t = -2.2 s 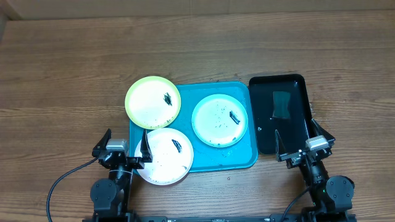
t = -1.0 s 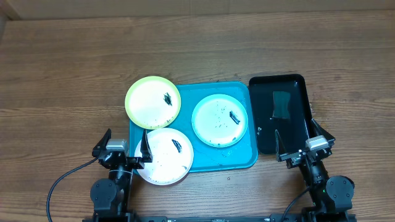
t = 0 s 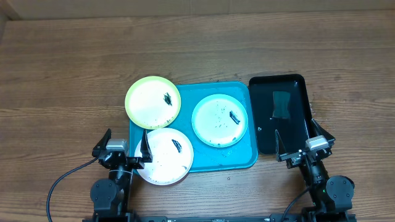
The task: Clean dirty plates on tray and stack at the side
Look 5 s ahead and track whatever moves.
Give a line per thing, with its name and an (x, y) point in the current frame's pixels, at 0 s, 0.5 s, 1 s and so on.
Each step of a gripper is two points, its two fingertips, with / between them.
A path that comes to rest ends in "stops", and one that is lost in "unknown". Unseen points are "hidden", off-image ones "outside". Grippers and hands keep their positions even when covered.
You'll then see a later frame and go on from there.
robot's left gripper: (111, 130)/(144, 130) (111, 130)/(144, 130) (110, 131)/(142, 130) (111, 136)/(142, 133) (121, 124)/(153, 122) (155, 99)/(163, 96) (186, 116)/(200, 116) (188, 124)/(201, 124) (188, 123)/(201, 123) (186, 121)/(198, 121) (190, 117)/(198, 117)
robot's right gripper: (277, 131)/(311, 121) (277, 131)/(310, 121) (277, 131)/(310, 121) (277, 130)/(309, 120) (286, 120)/(321, 111) (278, 87)/(308, 88) (275, 97)/(294, 99) (273, 102)/(292, 104) (273, 99)/(289, 102) (275, 104)/(285, 106) (274, 103)/(286, 105)

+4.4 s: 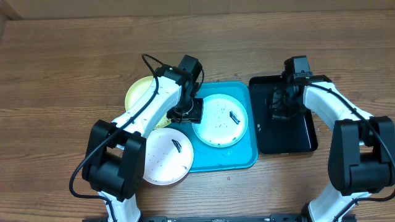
green sponge: (281, 105) (280, 104) (280, 104) (281, 105) (282, 106) (285, 108) (288, 109) (286, 106) (285, 104) stops
robot's left gripper: (186, 122)/(198, 122) (190, 117)/(197, 117) (189, 122)/(195, 122) (188, 120)/(193, 120) (190, 121)/(190, 121) (188, 118)/(188, 118) (188, 118)/(188, 118) (187, 121)/(187, 120) (188, 116)/(189, 116) stops
robot's right gripper: (274, 105)/(287, 107) (274, 103)/(286, 105) (274, 103)/(286, 105) (275, 103)/(285, 105) (281, 108)/(282, 108) (286, 107)/(286, 107) (288, 108)/(289, 108) (285, 114)/(285, 114) (283, 102)/(283, 102) (284, 102)/(284, 102) (284, 108)/(284, 108)

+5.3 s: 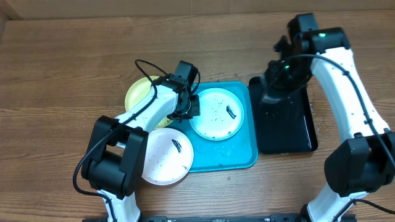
green sponge: (272, 93) (236, 104) (233, 113) (232, 115) (233, 116) (230, 116) (223, 115) (215, 113) (215, 113) (219, 114) (223, 112)
robot's right gripper: (268, 89)/(268, 89) (230, 102)/(231, 102) (232, 108)/(233, 108) (231, 110)/(236, 109) (233, 109)/(234, 108) (233, 111)/(233, 111) (225, 123)/(225, 123) (212, 119)/(212, 119) (222, 108)/(222, 108) (226, 105)/(226, 104) (214, 123)/(214, 122)

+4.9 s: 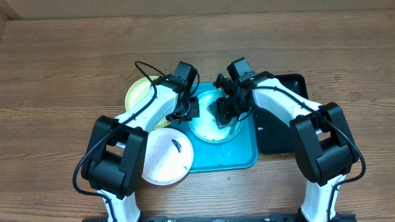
light blue plate: (216, 117) (216, 117) (216, 117) (216, 117) (217, 117) (217, 117) (213, 94) (237, 77) (272, 69) (281, 59) (281, 56)
green sponge: (222, 115) (227, 105) (269, 108) (287, 114) (285, 117) (284, 116) (283, 116) (283, 116) (283, 116) hidden hidden
robot's left gripper: (189, 117)/(189, 117) (188, 117)/(189, 117) (187, 117)/(190, 117) (189, 118)/(193, 117) (188, 118)/(193, 117) (191, 119)/(191, 119) (184, 93)/(184, 93) (205, 68)/(206, 68) (246, 65)/(246, 65) (265, 48)/(266, 48) (264, 47)/(264, 47)
robot's right gripper: (218, 117)/(218, 116) (223, 103)/(223, 103) (280, 99)/(280, 99) (285, 112)/(285, 112) (280, 89)/(302, 90) (330, 79)/(360, 92) (339, 80)/(368, 94) stops

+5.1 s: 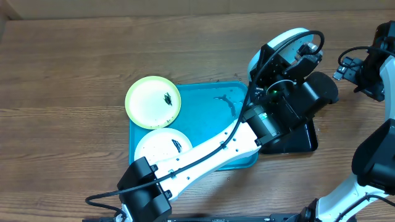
light blue plate: (281, 56) (268, 63) (255, 70) (209, 78) (141, 86) (88, 94) (90, 97) stops
robot's left gripper: (264, 47)/(264, 47) (257, 67)/(257, 67) (240, 79)/(240, 79) (156, 62)/(156, 62) (67, 91)/(67, 91) (69, 113)/(69, 113) (73, 115)/(87, 99) (106, 88)/(116, 81) (120, 88)/(128, 86) (121, 96)/(128, 94) (123, 100)/(129, 98)

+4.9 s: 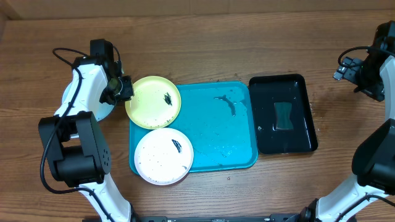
yellow-green plate: (153, 102) (153, 102) (167, 92) (211, 105) (217, 110) (216, 108) stops
robot's left gripper: (123, 99)/(129, 98) (124, 102)/(130, 101) (144, 98)/(144, 98) (186, 107)/(186, 107) (191, 108)/(191, 108) (188, 106)/(188, 106) stops
robot's right gripper: (339, 80)/(369, 94) (339, 80)/(369, 94) (339, 80)/(369, 94) (339, 80)/(369, 94) (339, 80)/(369, 94) (326, 71)/(352, 87) (299, 101)/(311, 107) (276, 113)/(291, 114) (276, 115)/(291, 116) (278, 119)/(289, 120) (282, 117)/(283, 117)

